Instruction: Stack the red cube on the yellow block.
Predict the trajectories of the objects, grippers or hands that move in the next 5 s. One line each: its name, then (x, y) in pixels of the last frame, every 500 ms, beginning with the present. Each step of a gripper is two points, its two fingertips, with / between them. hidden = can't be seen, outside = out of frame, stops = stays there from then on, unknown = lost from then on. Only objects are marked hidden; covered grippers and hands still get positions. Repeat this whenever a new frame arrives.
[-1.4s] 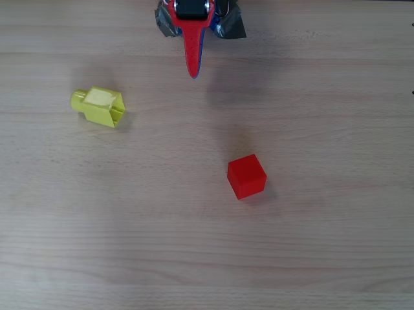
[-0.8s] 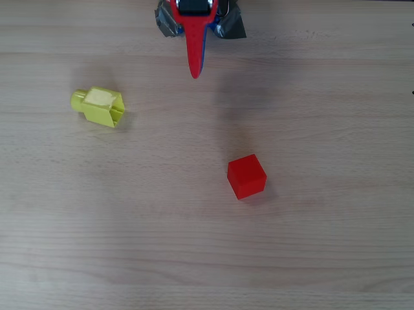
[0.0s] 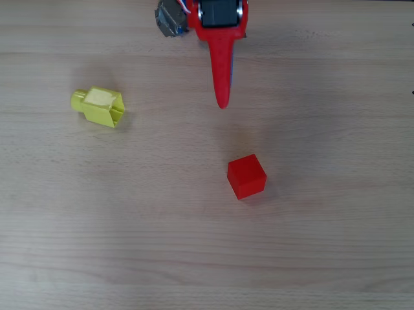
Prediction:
red cube: (246, 176) (246, 176) (246, 176) (246, 176) (246, 176) (243, 169) (232, 156) (193, 120) (154, 85) (138, 74) (122, 64)
gripper: (227, 97)/(224, 112) (226, 73)/(227, 140) (234, 106)/(242, 179) (234, 136)/(245, 209) (237, 161)/(251, 211) (243, 161)/(255, 193) (242, 157)/(247, 176) (208, 125)/(203, 141) (155, 74)/(140, 82) (141, 52)/(123, 56) (132, 72)/(113, 77)

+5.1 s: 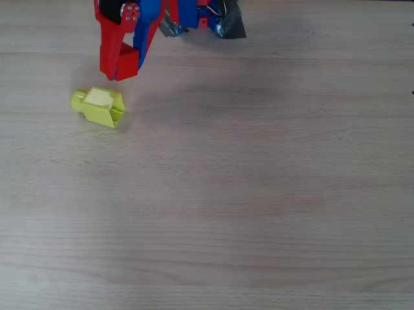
red cube: (119, 61) (96, 61) (97, 66) (103, 75) (101, 80) (99, 85) stops
gripper: (133, 75)/(115, 81) (109, 77)/(87, 83) (112, 76)/(92, 86) (119, 87)/(100, 98) (116, 95)/(96, 107) (120, 96)/(94, 114) (128, 100)/(103, 118) (158, 106)/(154, 111) (185, 41)/(185, 41) (195, 50)/(195, 50) (196, 68)/(196, 68)

